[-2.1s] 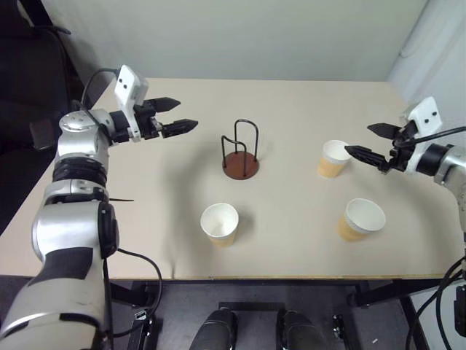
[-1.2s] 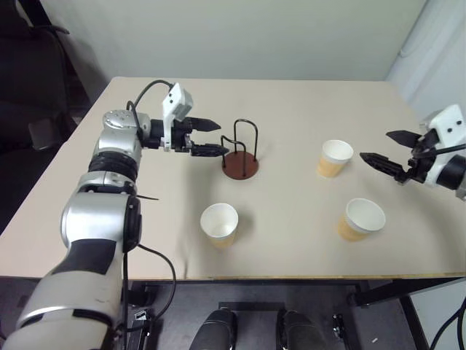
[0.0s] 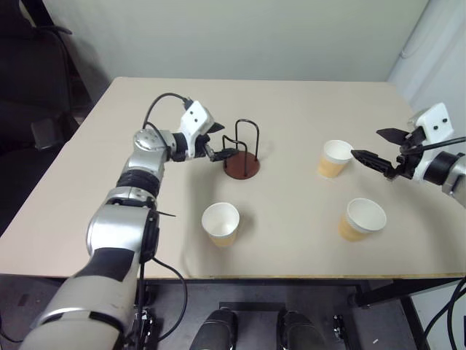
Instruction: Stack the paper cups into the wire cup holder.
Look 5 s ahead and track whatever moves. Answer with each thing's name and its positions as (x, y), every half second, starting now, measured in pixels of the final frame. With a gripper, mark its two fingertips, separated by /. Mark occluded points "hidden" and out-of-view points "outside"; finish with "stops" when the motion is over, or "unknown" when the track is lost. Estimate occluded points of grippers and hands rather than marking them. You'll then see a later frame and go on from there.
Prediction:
wire cup holder with wooden base: (241, 153) (241, 153) (241, 153) (243, 154) (249, 158) (261, 167) (277, 179) (284, 184) stops
left gripper: (225, 127)/(240, 151) (227, 131)/(241, 153) (227, 132)/(243, 152) (234, 141)/(244, 151) (243, 151)/(246, 153) (255, 159)/(258, 161) (272, 170)/(275, 173) (273, 171)/(277, 177) (259, 163)/(266, 175) (245, 155)/(255, 174) (238, 145)/(250, 167)
right gripper: (376, 131)/(351, 151) (376, 131)/(351, 151) (377, 131)/(351, 151) (378, 132)/(352, 151) (378, 133)/(352, 152) (379, 134)/(352, 153) (379, 136)/(352, 155) (378, 136)/(352, 155) (376, 134)/(352, 155) (374, 133)/(351, 155) (363, 137)/(345, 160)

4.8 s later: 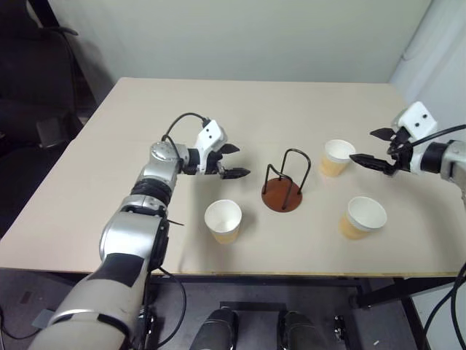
yellow and white paper cup: (335, 158) (335, 158) (338, 160) (343, 159) (346, 149) (307, 127) (289, 148) (291, 149) (281, 174) (279, 179) (279, 179)
left gripper: (240, 149)/(250, 171) (237, 139)/(249, 161) (235, 137)/(247, 159) (234, 136)/(247, 157) (231, 136)/(243, 157) (235, 138)/(247, 160) (234, 138)/(246, 160) (233, 138)/(245, 160) (232, 137)/(245, 159) (229, 133)/(241, 156) (232, 128)/(236, 156)
right gripper: (370, 133)/(349, 156) (353, 144)/(339, 167) (346, 156)/(333, 179) (346, 163)/(339, 175) (348, 158)/(343, 163) (309, 141)/(304, 146) (295, 162)/(290, 167) (297, 162)/(292, 167) (293, 161)/(297, 175) (305, 131)/(304, 162) (343, 151)/(340, 181)

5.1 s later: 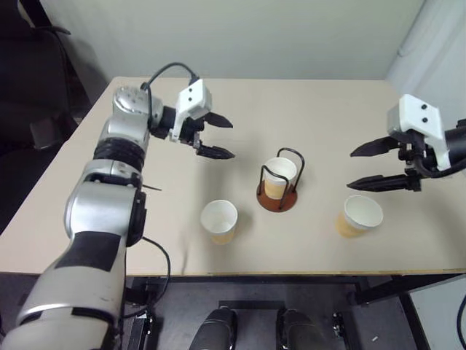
yellow and white paper cup: (220, 224) (220, 224) (220, 224) (220, 224) (220, 224) (220, 224) (212, 219) (207, 219) (202, 211) (210, 184) (238, 139)
left gripper: (233, 127)/(235, 156) (226, 137)/(221, 168) (229, 175)/(215, 206) (236, 183)/(222, 211) (234, 191)/(220, 219) (236, 203)/(221, 228) (225, 209)/(222, 212) (221, 209)/(218, 212) (216, 200)/(213, 203) (222, 171)/(219, 174) (252, 127)/(249, 131)
right gripper: (350, 155)/(347, 185) (351, 152)/(350, 184) (326, 130)/(329, 166) (332, 135)/(335, 170) (332, 137)/(336, 172) (331, 141)/(334, 174) (331, 142)/(334, 175) (330, 112)/(333, 149) (329, 101)/(330, 137) (318, 98)/(320, 135) (319, 102)/(321, 141)

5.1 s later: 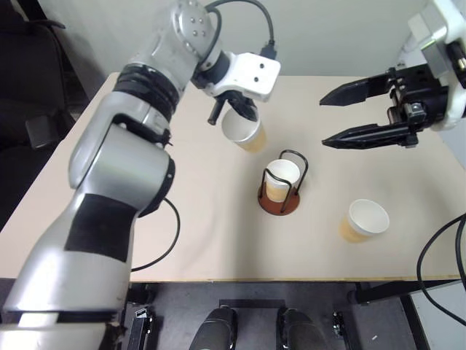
wire cup holder with wooden base: (280, 184) (280, 184) (280, 185) (284, 187) (283, 187) (280, 187) (276, 188) (273, 188) stops
yellow and white paper cup: (244, 130) (265, 137) (276, 143) (278, 147) (279, 151) (275, 152) (271, 156) (267, 159) (268, 163) (269, 165) (273, 177)
left gripper: (259, 118)/(256, 122) (281, 124)/(278, 128) (292, 131)/(289, 135) (294, 136)/(291, 140) (295, 141)/(292, 145) (291, 143)/(288, 147) (287, 146)/(284, 150) (282, 149)/(280, 154) (283, 154)/(280, 158) (284, 156)/(281, 160) (299, 149)/(282, 166)
right gripper: (320, 103)/(322, 142) (327, 105)/(328, 144) (329, 108)/(330, 146) (329, 111)/(330, 149) (330, 113)/(331, 152) (331, 115)/(330, 153) (330, 117)/(330, 154) (333, 117)/(332, 154) (334, 120)/(333, 156) stops

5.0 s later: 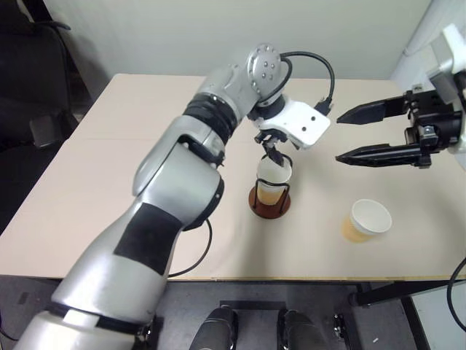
yellow and white paper cup: (361, 219) (361, 219) (361, 219) (361, 219) (361, 219) (358, 190) (345, 140) (299, 141) (277, 149) (275, 160) (266, 171)
left gripper: (299, 149)/(282, 166) (296, 103)/(295, 126) (260, 112)/(260, 133) (231, 121)/(231, 142) (202, 131)/(202, 150) (200, 132)/(200, 152) (200, 133)/(200, 152) (203, 135)/(204, 154) (205, 133)/(206, 152) (207, 132)/(208, 152) (203, 133)/(204, 152)
right gripper: (336, 121)/(336, 158) (353, 151)/(349, 181) (359, 175)/(356, 205) (358, 193)/(359, 222) (357, 210)/(361, 239) (362, 199)/(359, 208) (351, 150)/(345, 159) (305, 149)/(301, 159) (283, 157)/(280, 167) (277, 164)/(277, 177) (269, 151)/(275, 182)

